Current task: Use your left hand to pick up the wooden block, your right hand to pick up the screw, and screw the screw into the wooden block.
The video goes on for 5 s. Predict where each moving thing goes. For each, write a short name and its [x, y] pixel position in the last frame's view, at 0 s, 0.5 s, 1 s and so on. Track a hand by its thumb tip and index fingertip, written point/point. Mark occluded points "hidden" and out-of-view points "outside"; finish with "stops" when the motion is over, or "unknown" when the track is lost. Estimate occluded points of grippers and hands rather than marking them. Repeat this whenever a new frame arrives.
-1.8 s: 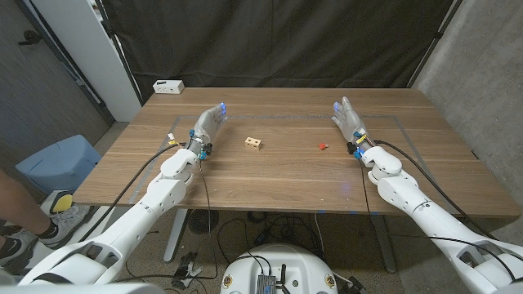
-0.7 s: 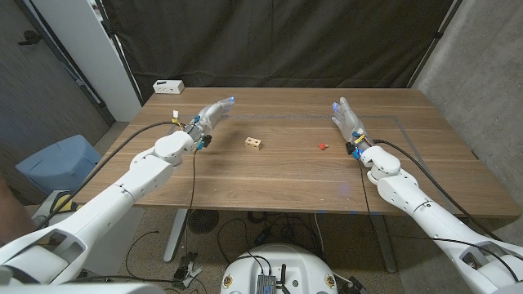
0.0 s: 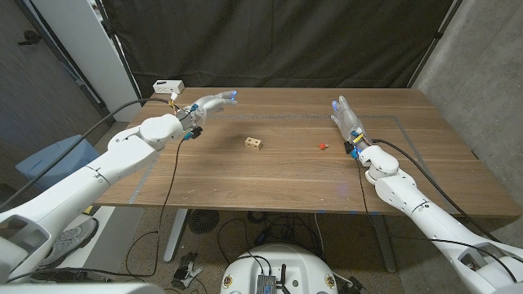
left robot hand: [236, 103]/[235, 92] [239, 111]/[240, 98] [240, 118]/[244, 104] [242, 121]/[247, 105] [243, 125]/[251, 108] [244, 129]/[254, 112] [245, 133]/[256, 117] [246, 138]/[258, 121] [248, 141]/[260, 124] [249, 144]/[261, 127] [249, 145]/[263, 129]

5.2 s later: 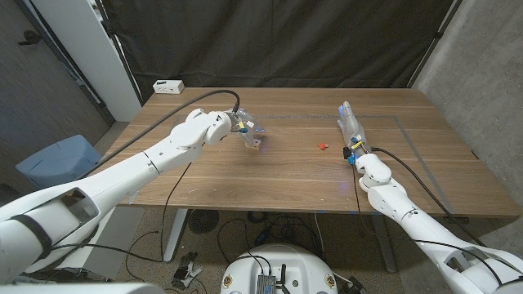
left robot hand: [249, 145]/[263, 130] [248, 148]/[261, 135] [248, 149]/[262, 137] [249, 149]/[263, 139] [250, 149]/[263, 139] [250, 149]/[261, 140] [250, 148]/[259, 139] [250, 148]/[258, 139] [251, 148]/[257, 139] [251, 147]/[257, 138] [252, 143]/[257, 134]

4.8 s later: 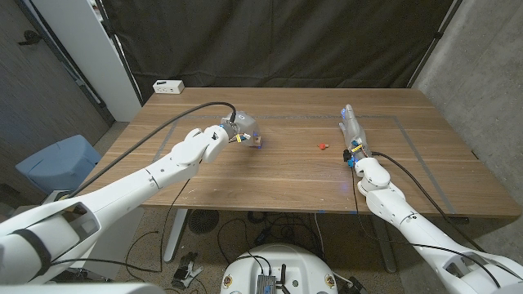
wooden block with holes: [254, 141] [257, 135] [260, 129] [264, 123] [267, 117] [270, 113] [271, 110] [272, 108] stops
left robot hand: [251, 145]/[257, 136] [253, 139]/[257, 130] [257, 134]/[260, 125] [261, 129]/[263, 119] [265, 124]/[265, 113] [267, 120]/[267, 109] [269, 116]/[270, 106] [271, 114]/[271, 104] stops
right robot hand: [348, 105]/[342, 109] [346, 104]/[342, 109] [345, 104]/[341, 109] [344, 104]/[341, 109] [338, 104]/[339, 107] [334, 106]/[337, 105] [330, 109]/[334, 104] [328, 114]/[333, 105] [328, 119]/[332, 107] [329, 124]/[330, 111] [330, 130]/[328, 115]

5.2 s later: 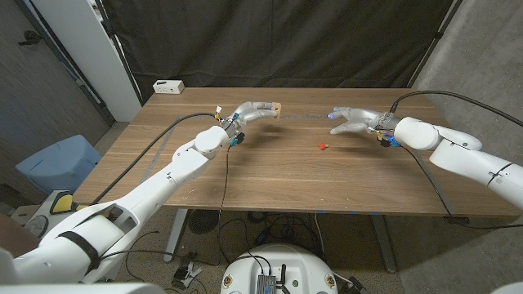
right robot hand: [330, 132]/[328, 116] [329, 136]/[324, 119] [329, 139]/[323, 121] [329, 141]/[322, 123] [329, 144]/[321, 126] [329, 147]/[320, 129] [328, 149]/[320, 131] [327, 151]/[318, 134] [326, 152]/[318, 137] [325, 153]/[317, 139] [324, 153]/[316, 141]

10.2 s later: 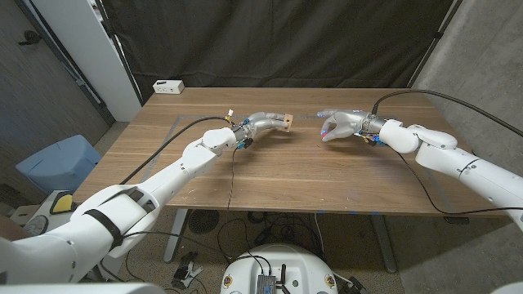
wooden block with holes: [288, 123] [288, 123] [288, 124] [289, 125] [291, 125] [292, 125] [292, 124] [293, 124] [296, 121] [299, 118] [302, 118]
red-headed screw: [325, 135] [324, 131] [320, 127] [315, 123] [310, 116] [309, 111] [308, 105] [308, 100] [310, 99] stops
left robot hand: [286, 125]/[286, 118] [287, 126]/[287, 118] [287, 127]/[287, 120] [287, 127]/[287, 120] [289, 127]/[289, 120] [290, 127]/[290, 120] [291, 127]/[291, 120] [292, 127]/[292, 119] [295, 124]/[295, 116] [298, 122]/[297, 114] [302, 121]/[301, 114]
right robot hand: [323, 140]/[322, 133] [320, 136]/[320, 129] [316, 132]/[316, 126] [311, 128]/[312, 121] [306, 121]/[307, 114] [305, 115]/[306, 108] [304, 108]/[305, 102] [303, 101]/[305, 96] [305, 98]/[307, 95] [308, 95]/[311, 92] [311, 92]/[313, 91]

